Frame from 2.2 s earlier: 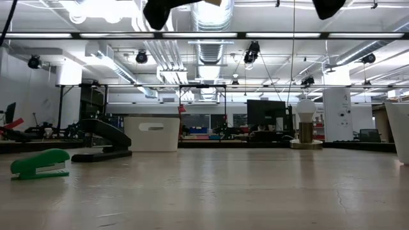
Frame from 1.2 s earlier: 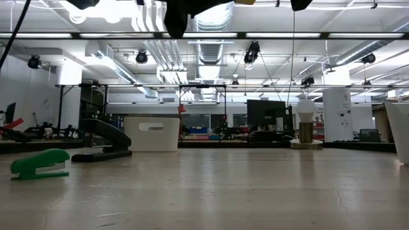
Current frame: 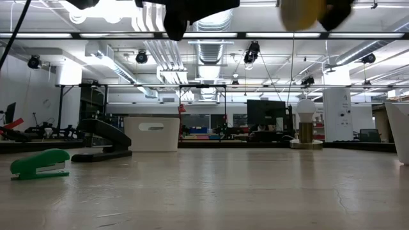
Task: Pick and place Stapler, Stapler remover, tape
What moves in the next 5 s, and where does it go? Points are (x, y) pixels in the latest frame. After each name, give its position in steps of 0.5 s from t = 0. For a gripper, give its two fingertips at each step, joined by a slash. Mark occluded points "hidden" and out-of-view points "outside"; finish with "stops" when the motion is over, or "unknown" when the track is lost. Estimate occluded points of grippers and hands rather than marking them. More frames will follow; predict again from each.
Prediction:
robot's left gripper: outside (236, 1)/outside (236, 1)/outside (236, 1)/outside (236, 1)/outside (229, 13)/outside (220, 41)/(225, 24) (151, 100)/(157, 88) (91, 127)/(98, 114) (70, 137)/(71, 127) (64, 154)/(63, 155)

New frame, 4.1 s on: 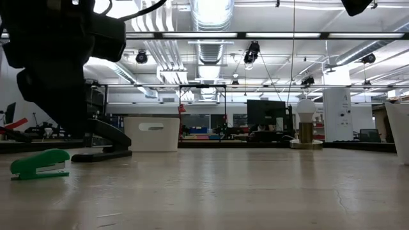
robot's left gripper: (85, 128)/(92, 115) (73, 138)/(75, 128) (66, 158)/(64, 159) (58, 158)/(49, 162) (64, 158)/(61, 159) (86, 114)/(82, 111) outside outside outside outside outside
robot's right gripper: outside outside outside outside/(311, 0) outside/(311, 2) outside/(311, 4) outside/(312, 4) outside/(311, 4) outside/(311, 4) outside/(311, 5) (314, 5)/(312, 9)

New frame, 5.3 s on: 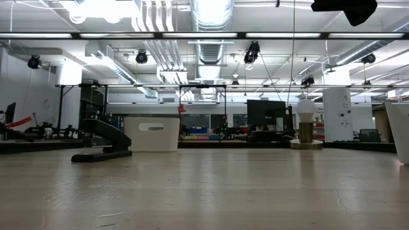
large black stapler: (103, 141) (103, 141) (103, 141) (103, 141) (108, 144) (110, 141) (110, 141) (110, 141) (93, 115) (68, 75) hidden
robot's left gripper: outside (34, 29)/outside (119, 77)/(133, 72) (122, 114)/(137, 110) (121, 125)/(136, 121) (120, 120)/(135, 118) (120, 130)/(135, 128) (119, 134)/(131, 134) (116, 124)/(122, 122) (17, 13)/outside outside

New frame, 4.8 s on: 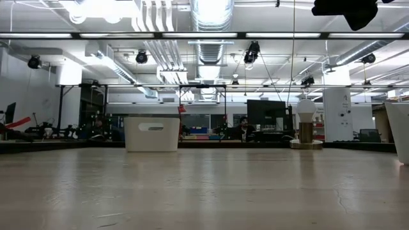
robot's left gripper: outside outside outside outside outside (240, 46)/(240, 34) (344, 72)/(346, 66) (397, 96)/(400, 96) (248, 74)/(240, 62) outside outside
robot's right gripper: (315, 8)/(313, 13) (314, 9)/(313, 13) (314, 8)/(313, 13) (314, 9)/(313, 13) (316, 10)/(314, 14) (347, 26)/(343, 30) (348, 30)/(344, 34) (361, 54)/(357, 58) outside outside outside

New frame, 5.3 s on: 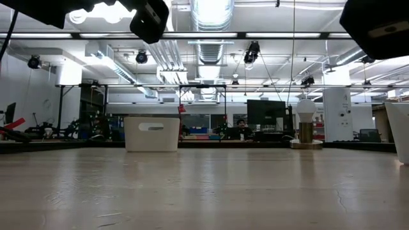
yellow staple remover: hidden hidden hidden (322, 52) (253, 2) (230, 2) (223, 2) hidden hidden hidden hidden
robot's left gripper: outside outside outside outside (219, 4)/outside (240, 5)/outside (239, 4)/outside outside (158, 36)/(153, 24) outside outside
robot's right gripper: outside outside outside (313, 34)/(313, 34) outside outside outside outside outside outside outside

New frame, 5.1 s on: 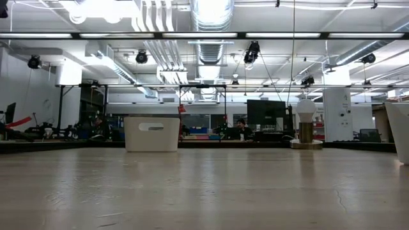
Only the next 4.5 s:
robot's left gripper: outside outside (134, 12)/(134, 12) (167, 52)/(167, 52) (131, 40)/(130, 39) (106, 35)/(105, 34) (94, 37)/(93, 36) (93, 55)/(92, 54) stops
robot's right gripper: outside outside (233, 32)/(233, 32) (248, 48)/(248, 48) (288, 34)/(288, 34) (305, 34)/(305, 34) (323, 36)/(323, 36) stops

